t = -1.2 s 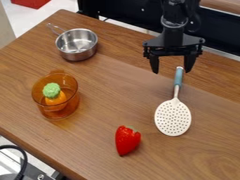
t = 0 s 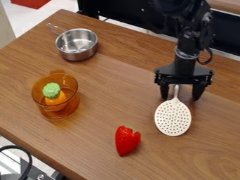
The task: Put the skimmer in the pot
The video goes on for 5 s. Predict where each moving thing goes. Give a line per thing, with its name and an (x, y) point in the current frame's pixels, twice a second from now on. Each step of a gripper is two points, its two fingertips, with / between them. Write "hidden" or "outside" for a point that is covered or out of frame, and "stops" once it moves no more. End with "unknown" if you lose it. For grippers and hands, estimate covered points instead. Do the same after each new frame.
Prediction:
white skimmer with blue handle: (174, 104) (175, 103) (177, 101) (165, 85) (144, 59) (121, 33) (111, 31) (98, 30) (100, 34) (102, 39) (108, 48)
black robot gripper: (165, 100)/(195, 100) (170, 97)/(192, 98) (176, 92)/(189, 93) (176, 78)/(183, 81) (163, 57)/(165, 61) (138, 37)/(137, 41) (124, 36)/(122, 40) (109, 34)/(108, 38) (110, 36)/(109, 41) (111, 36)/(110, 43) (105, 34)/(101, 46)

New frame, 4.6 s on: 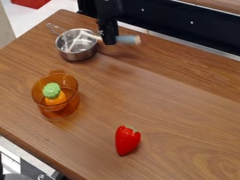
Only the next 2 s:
white skimmer with blue handle: (103, 40) (108, 48) stops
black robot gripper: (112, 36)/(110, 44) (105, 35)/(101, 47) (106, 39)/(104, 53) (110, 40)/(112, 54) (111, 43)/(114, 57)

